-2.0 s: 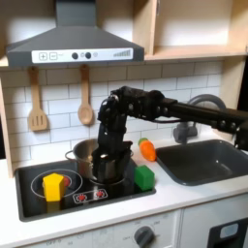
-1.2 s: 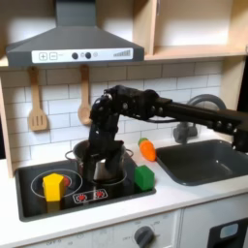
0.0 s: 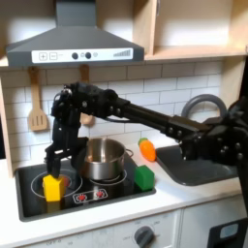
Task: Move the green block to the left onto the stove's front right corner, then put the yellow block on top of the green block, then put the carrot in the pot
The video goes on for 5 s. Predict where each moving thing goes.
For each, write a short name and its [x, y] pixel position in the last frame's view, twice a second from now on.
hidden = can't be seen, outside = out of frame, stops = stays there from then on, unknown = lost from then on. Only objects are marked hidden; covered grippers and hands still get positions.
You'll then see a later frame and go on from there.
gripper: [64, 168] [57, 168] [48, 174] [52, 183] [53, 177] [47, 174] [51, 181] [56, 182] [58, 174] [56, 173] [54, 173]

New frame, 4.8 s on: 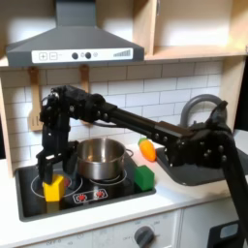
yellow block: [54, 187] [54, 187] [54, 187] [53, 187] [53, 188] [53, 187] [52, 187] [50, 188] [49, 189] stops
gripper: [55, 173] [53, 173] [52, 173] [53, 175] [54, 176] [54, 175] [46, 176] [45, 178] [48, 186] [47, 186] [45, 186]

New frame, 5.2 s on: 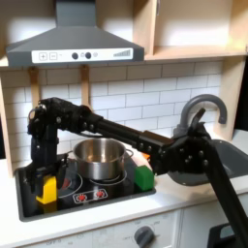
yellow block: [46, 189] [49, 179] [59, 177] [69, 175] [78, 176] [93, 172] [107, 169] [121, 166] [131, 165] [137, 165] [142, 164]
gripper: [45, 186] [45, 174] [45, 172] [65, 171] [77, 171] [91, 169] [109, 164] [120, 163] [130, 163] [137, 162] [141, 160]

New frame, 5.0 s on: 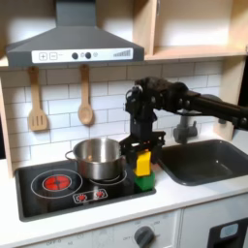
yellow block: [142, 164] [142, 166] [144, 166] [146, 166] [147, 165] [144, 163] stops
gripper: [141, 160] [142, 163] [144, 163] [146, 163] [147, 162] [144, 161] [142, 160] [142, 160] [143, 161] [144, 161] [144, 149]

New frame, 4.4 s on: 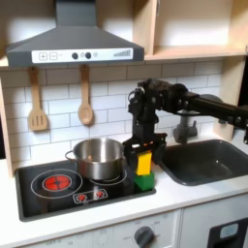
gripper: [143, 162] [144, 152] [138, 139] [118, 132] [106, 142] [105, 156] [106, 158] [103, 148] [104, 150] [103, 150] [102, 153]

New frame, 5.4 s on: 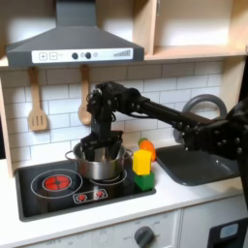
steel pot: [100, 159] [100, 159] [98, 160] [91, 162] [82, 164] [78, 165] [77, 165] [77, 165] [83, 165] [90, 165] [92, 165]
gripper: [100, 156] [98, 156] [91, 157] [82, 158] [71, 159] [65, 160] [74, 163] [83, 162] [91, 162] [98, 162] [101, 160]

